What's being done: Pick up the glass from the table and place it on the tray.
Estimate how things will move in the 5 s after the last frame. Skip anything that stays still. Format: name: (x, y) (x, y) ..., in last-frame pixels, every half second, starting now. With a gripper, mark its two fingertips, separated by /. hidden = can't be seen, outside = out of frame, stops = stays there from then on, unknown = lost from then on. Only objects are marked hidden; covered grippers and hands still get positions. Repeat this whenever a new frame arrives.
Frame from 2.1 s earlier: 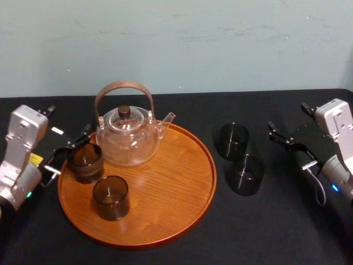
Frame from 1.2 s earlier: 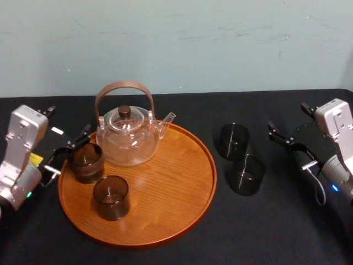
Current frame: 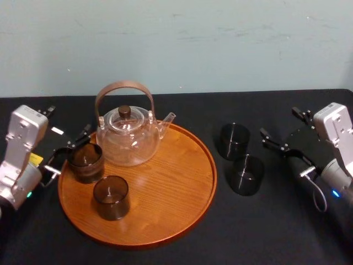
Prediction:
robot's right gripper: (263, 129)/(293, 110) (243, 154)/(272, 132) (238, 170)/(266, 148) (250, 176)/(279, 156) (253, 184)/(282, 166) (246, 185)/(273, 168) (238, 179)/(264, 162) (231, 177)/(255, 161) (231, 177)/(255, 161) (229, 175)/(253, 160) (230, 175)/(252, 161)

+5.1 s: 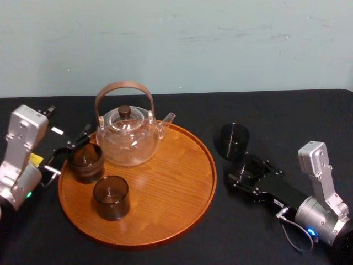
smoky glass cup: (247, 173) (247, 173) (247, 173) (247, 173) (247, 173) (245, 172) (236, 169) (202, 177) (179, 178) (164, 184) (157, 191)
robot's right gripper: (231, 175)/(252, 161) (231, 175)/(252, 161) (231, 175)/(252, 161) (231, 175)/(252, 161) (231, 175)/(252, 161) (231, 175)/(252, 161) (219, 172)/(240, 156) (184, 184)/(204, 162) (163, 185)/(181, 161) (146, 193)/(164, 168) (140, 201)/(157, 175)

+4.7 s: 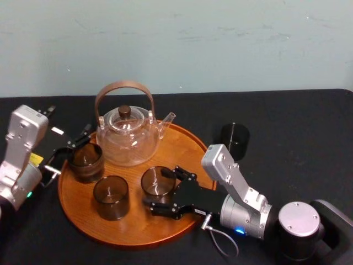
smoky glass cup: (159, 188) (155, 193) (152, 198) stops
robot's right gripper: (144, 197)/(161, 172) (139, 203)/(155, 177) (135, 208)/(151, 182) (134, 210)/(151, 184) (134, 211)/(152, 183) (136, 202)/(155, 173) (148, 188)/(168, 158) (192, 177)/(216, 152) (233, 163)/(260, 145) (244, 159)/(271, 145) (239, 153)/(265, 140)

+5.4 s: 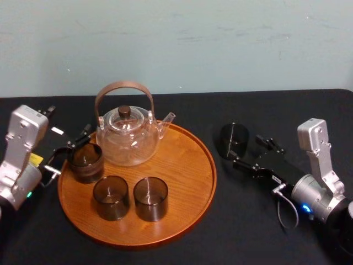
smoky glass cup: (234, 141) (234, 141) (234, 141) (235, 140) (232, 139) (228, 136) (224, 133) (202, 136) (182, 143) (176, 148) (176, 151)
robot's right gripper: (231, 151)/(256, 138) (227, 145)/(252, 132) (225, 143)/(249, 130) (222, 142)/(246, 129) (224, 142)/(245, 130) (224, 142)/(245, 130) (216, 135)/(238, 121) (190, 141)/(211, 124) (168, 148)/(187, 130) (166, 155)/(184, 136) (166, 157)/(184, 139)

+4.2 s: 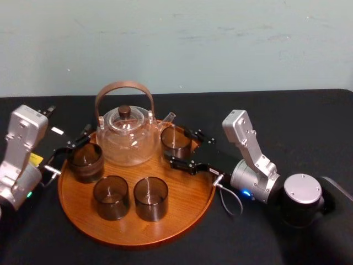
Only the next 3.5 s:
smoky glass cup: (176, 146) (176, 149) (176, 152) stops
robot's right gripper: (165, 151)/(184, 132) (166, 157)/(184, 139) (165, 157)/(185, 138) (165, 156)/(186, 136) (172, 139)/(194, 117) (208, 125)/(234, 105) (248, 132)/(276, 116) (249, 137)/(277, 121)

